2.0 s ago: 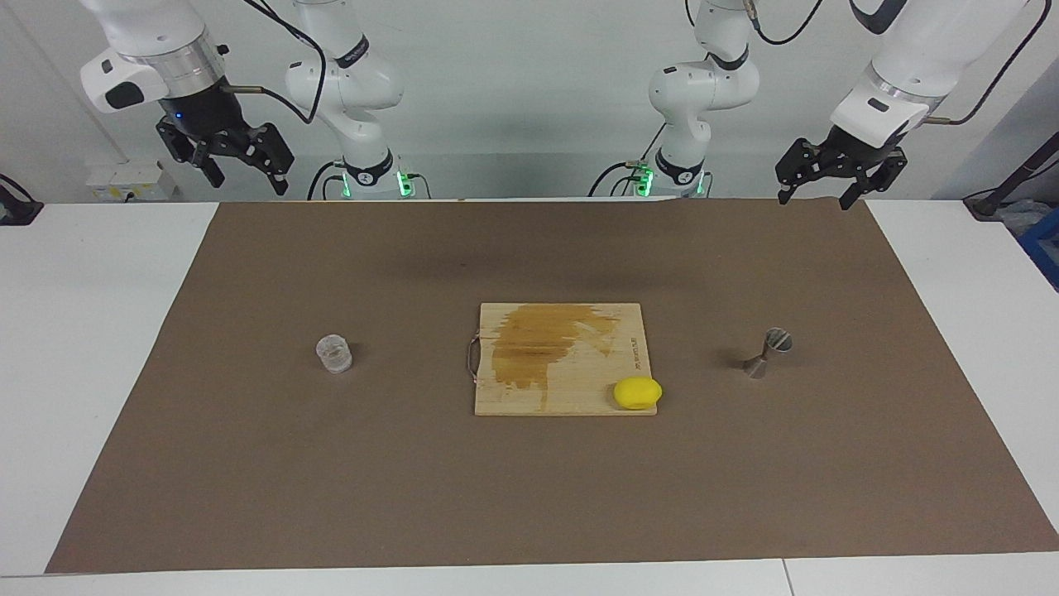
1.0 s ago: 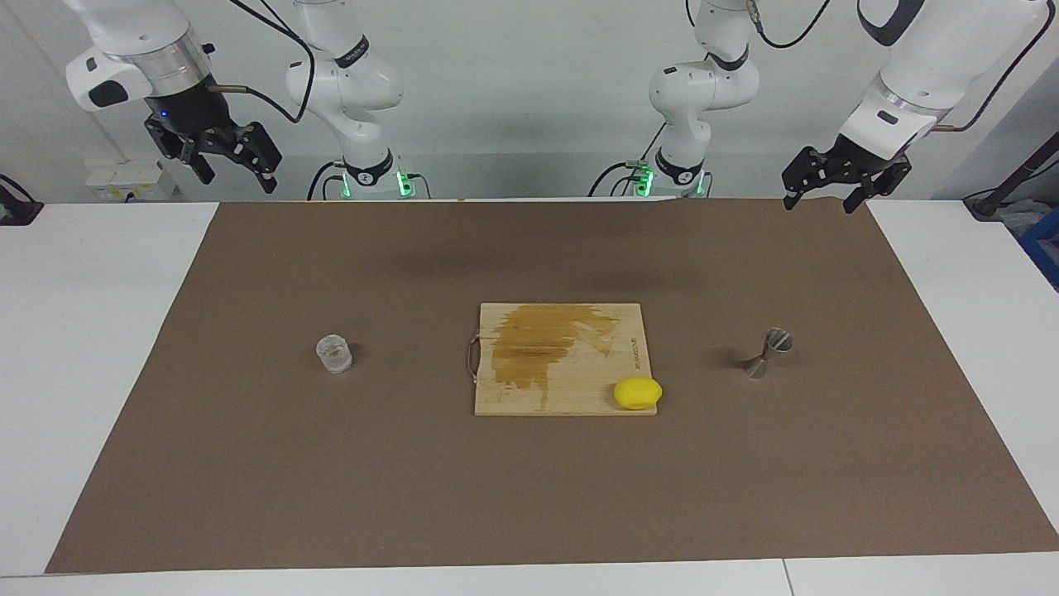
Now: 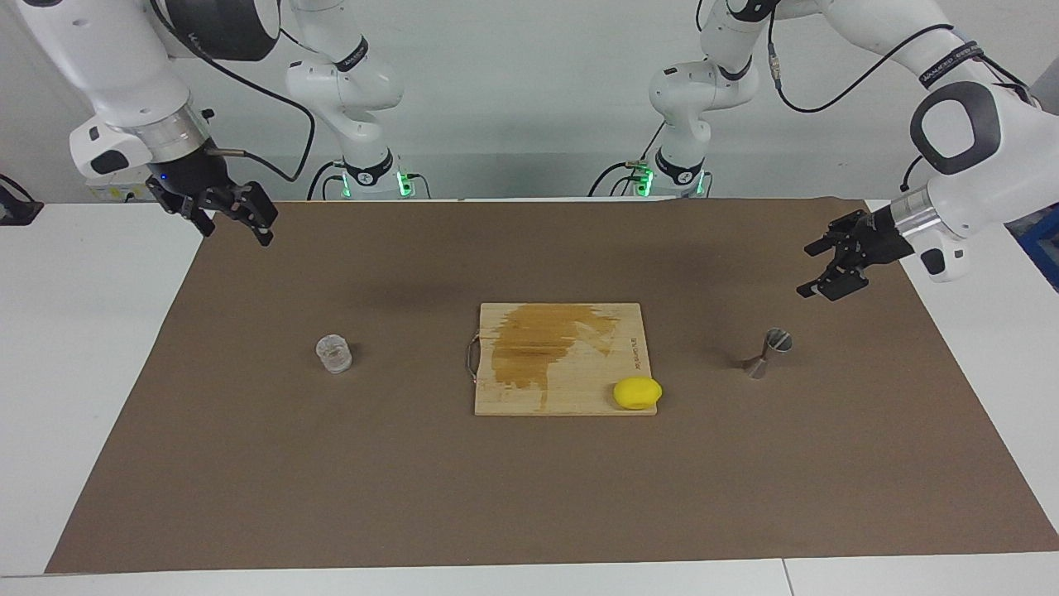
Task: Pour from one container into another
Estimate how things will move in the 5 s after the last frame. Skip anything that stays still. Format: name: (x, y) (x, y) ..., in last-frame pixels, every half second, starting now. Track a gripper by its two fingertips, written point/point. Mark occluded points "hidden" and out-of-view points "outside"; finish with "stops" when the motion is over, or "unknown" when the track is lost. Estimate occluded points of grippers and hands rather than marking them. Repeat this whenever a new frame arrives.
robot's left gripper: (802, 291)/(809, 253) (822, 323)/(806, 280) (830, 338)/(803, 295) (828, 348)/(798, 307) (816, 348)/(787, 308) (817, 347)/(787, 307) (830, 354)/(797, 315) (809, 356)/(780, 317) (791, 356)/(764, 318) (779, 357)/(753, 320) (775, 356)/(755, 329)
robot's right gripper: (211, 231)/(266, 240) (216, 262)/(255, 283) (254, 313)/(267, 348) (263, 321)/(256, 364) (272, 318)/(261, 364) (280, 316)/(271, 361) (287, 317)/(279, 361) (285, 323)/(270, 364) (293, 327)/(284, 365) (306, 333)/(298, 371) (306, 332)/(299, 370)

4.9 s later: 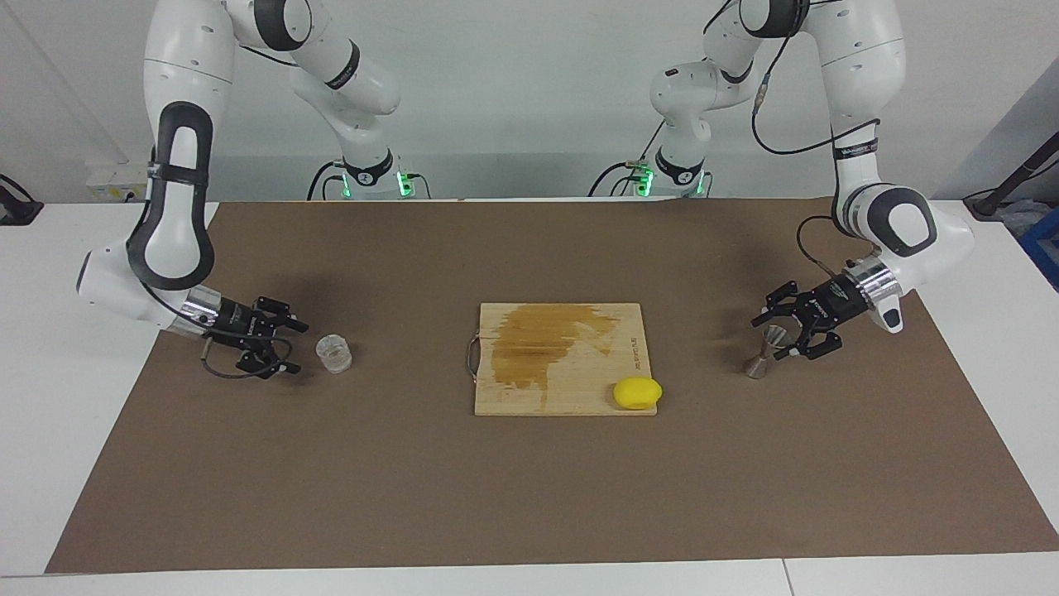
metal jigger: (768, 351) (766, 348) (768, 343) (769, 337) (735, 318) (647, 326) (581, 331) (549, 331) (531, 337) stops
robot's left gripper: (778, 358)/(755, 326) (770, 354)/(756, 334) (767, 348)/(764, 343) (762, 345)/(758, 340) (722, 326)/(718, 320) (633, 339)/(629, 333) (558, 342)/(554, 336) (531, 346)/(527, 341) (513, 354)/(509, 348) stops
robot's right gripper: (307, 332)/(300, 370) (306, 333)/(298, 371) (311, 337)/(306, 373) (319, 338)/(312, 377) (325, 339)/(318, 377) (337, 338)/(332, 376) (341, 338)/(337, 376) (343, 340)/(338, 374) (345, 347)/(342, 369) (349, 348)/(347, 369) (354, 347)/(351, 369)

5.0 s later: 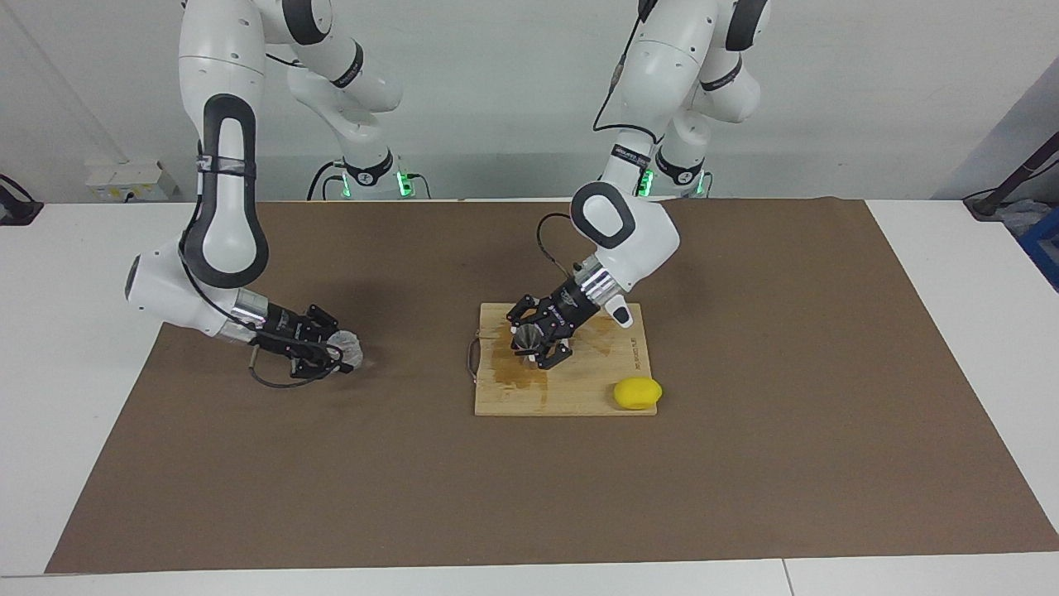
small clear glass cup: (346, 349) (345, 351) (362, 351) (385, 349) (410, 345) (440, 338) (469, 332) (490, 328) stops
robot's left gripper: (512, 361)/(509, 356) (525, 371)/(506, 342) (531, 373)/(505, 335) (518, 355)/(494, 316) (527, 346)/(501, 307) (589, 347)/(562, 307) (670, 353)/(648, 312) (742, 349)/(726, 310) (764, 342)/(772, 312) (785, 324)/(822, 311) (796, 286)/(846, 285)
robot's right gripper: (355, 348)/(352, 369) (358, 349)/(354, 372) (370, 349)/(366, 372) (388, 348)/(385, 372) (416, 344)/(415, 368) (440, 337)/(439, 362) (482, 327)/(484, 350) (489, 323)/(495, 344) stops

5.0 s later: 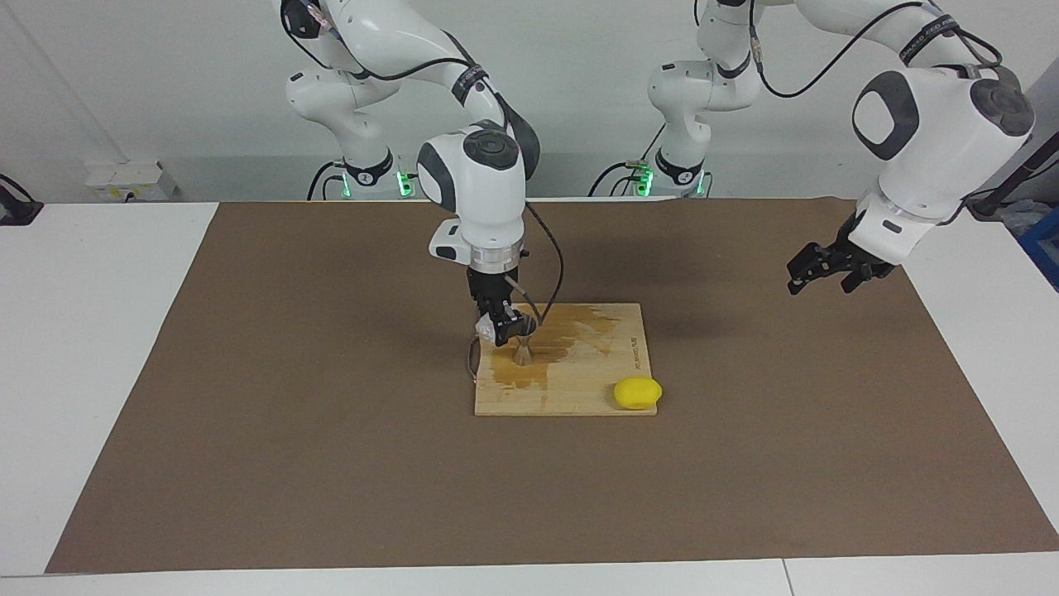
small clear glass cup: (495, 326) (495, 326) (498, 326) (503, 326) (503, 328) (503, 326) (503, 325) (423, 349) (367, 356) (336, 362) (341, 362)
robot's left gripper: (795, 290)/(844, 288) (805, 230)/(857, 231) (805, 218)/(857, 220) (800, 215)/(855, 216) stops
robot's right gripper: (487, 325)/(501, 343) (486, 327)/(501, 344) (490, 328)/(505, 345) (496, 325)/(510, 343) (497, 326)/(508, 345) (494, 328)/(501, 349) (482, 334)/(486, 357) (410, 358)/(408, 382) (358, 360)/(354, 383) (342, 363)/(339, 384) (354, 357)/(351, 378)

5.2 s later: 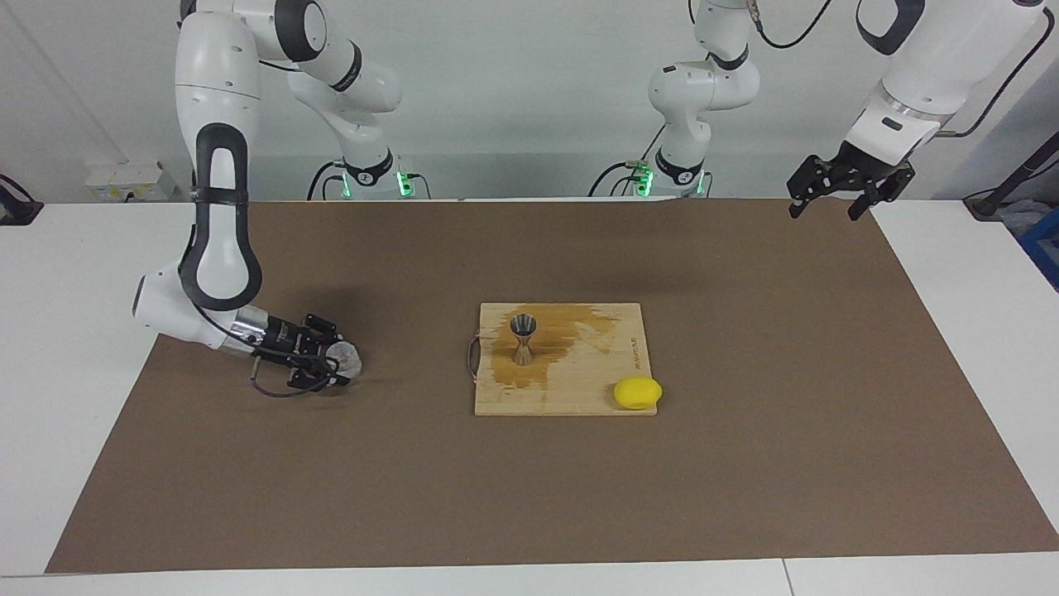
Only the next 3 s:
robot's right gripper: (353, 351)/(349, 381) (319, 332)/(318, 368) (306, 321)/(340, 342) (306, 315)/(353, 327) (223, 271)/(276, 284) (194, 221)/(251, 233) (219, 217)/(279, 224)

